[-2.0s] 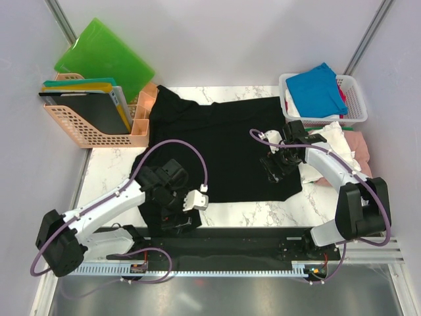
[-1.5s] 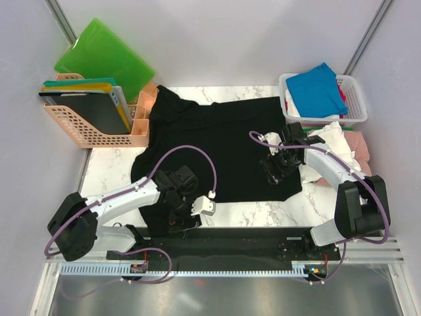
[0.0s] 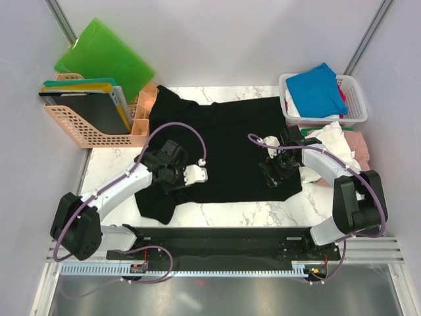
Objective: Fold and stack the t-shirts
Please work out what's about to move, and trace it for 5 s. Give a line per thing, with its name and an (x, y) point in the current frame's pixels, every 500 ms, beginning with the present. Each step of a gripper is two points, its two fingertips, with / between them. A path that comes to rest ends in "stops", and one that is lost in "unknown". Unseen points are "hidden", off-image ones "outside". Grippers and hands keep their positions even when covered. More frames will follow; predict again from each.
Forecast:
robot's left gripper: (176, 187)/(176, 187) (170, 163)/(174, 177) (165, 163)/(169, 179) (155, 193)/(158, 210) (153, 197)/(156, 219) (157, 199)/(157, 199) (156, 190)/(156, 190) (159, 172)/(159, 172) (153, 165)/(153, 165) (146, 157)/(146, 157) (146, 150)/(146, 150)

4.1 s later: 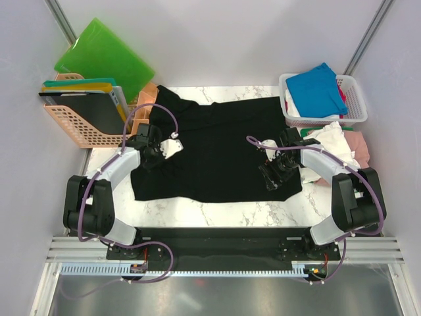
robot's left gripper: (152, 164)/(152, 164) (145, 154)/(145, 154) (147, 149)/(147, 149) (145, 149)/(145, 149) (142, 148)/(143, 149) (133, 141)/(144, 155) (129, 119)/(145, 133) (124, 122)/(145, 134) (127, 128)/(147, 139) (128, 130)/(148, 142) (129, 131)/(148, 143)
robot's right gripper: (268, 189)/(279, 179) (268, 187)/(279, 177) (270, 189)/(281, 179) (270, 189)/(282, 179) (271, 189)/(282, 178) (272, 188)/(284, 177) (285, 192)/(293, 180) (290, 205)/(295, 192) (280, 203)/(285, 192) (272, 204)/(274, 194) (273, 198)/(273, 198)

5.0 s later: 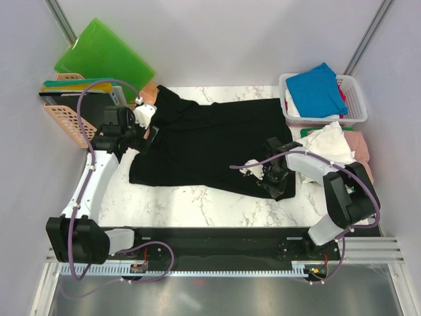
robot's left gripper: (129, 132)/(149, 143) (131, 134)/(150, 145) (133, 137)/(152, 148) (135, 140)/(153, 151) (138, 143)/(155, 155) (142, 159)/(157, 172) (145, 161)/(160, 176) stops
robot's right gripper: (273, 197)/(273, 197) (270, 172)/(270, 172) (274, 177)/(279, 160) (280, 178)/(285, 167) (279, 171)/(283, 161) (280, 162)/(280, 162) (283, 162)/(286, 156) (283, 164)/(288, 153) (283, 164)/(288, 154) (277, 172)/(283, 159) (278, 168)/(278, 168)

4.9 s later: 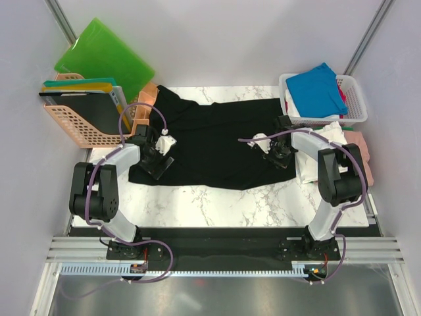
robot's left gripper: (147, 164)/(161, 177) (147, 164)/(161, 177) (148, 163)/(162, 176) (148, 163)/(163, 176) (148, 163)/(163, 176) (148, 163)/(163, 175) (149, 162)/(163, 174) (150, 160)/(164, 173) (150, 160)/(164, 173) (151, 159)/(166, 172) (152, 157)/(166, 170)
robot's right gripper: (278, 168)/(278, 168) (287, 161)/(293, 149) (277, 166)/(283, 153) (275, 160)/(275, 160) (289, 151)/(289, 150) (278, 168)/(284, 154) (273, 168)/(274, 167) (278, 164)/(278, 164) (290, 161)/(290, 161) (294, 163)/(294, 163) (292, 147)/(292, 147)

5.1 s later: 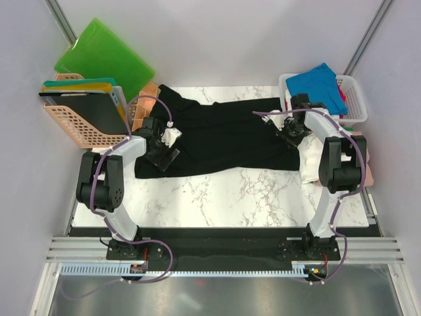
black t-shirt: (216, 135) (216, 135) (216, 135) (215, 136) (215, 136) (215, 136) (215, 136) (215, 142) (214, 156) stops
robot's left gripper: (152, 156)/(167, 169) (150, 151)/(166, 164) (149, 151)/(164, 164) (134, 124)/(155, 138) (135, 142)/(155, 156) (161, 142)/(178, 152) (162, 142)/(178, 150) (160, 152)/(177, 160) (154, 173)/(171, 183) (150, 168)/(167, 180) (154, 109)/(172, 121)
robot's right gripper: (290, 147)/(290, 147) (284, 154)/(291, 145) (284, 146)/(298, 133) (291, 145)/(312, 133) (287, 154)/(307, 144) (258, 144)/(275, 137) (256, 146)/(273, 139) (260, 158)/(277, 150) (266, 176)/(283, 166) (270, 171)/(287, 159) (290, 154)/(312, 143)

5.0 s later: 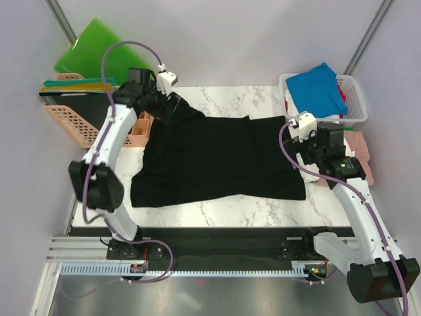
robot's left gripper: (157, 107)/(175, 118) (175, 114)/(190, 118) (173, 128)/(188, 132) (164, 138)/(179, 148) (158, 159)/(170, 173) (145, 173)/(156, 189) (145, 159)/(156, 173) (147, 168)/(149, 170) (148, 170)/(148, 170) (151, 145)/(151, 145) (155, 136)/(155, 136)
robot's right gripper: (290, 155)/(312, 143) (287, 161)/(308, 149) (278, 160)/(297, 150) (273, 165)/(289, 153) (278, 179)/(289, 167) (277, 186)/(287, 173) (277, 187)/(286, 175) (277, 189)/(286, 178) (278, 191)/(287, 180) stops

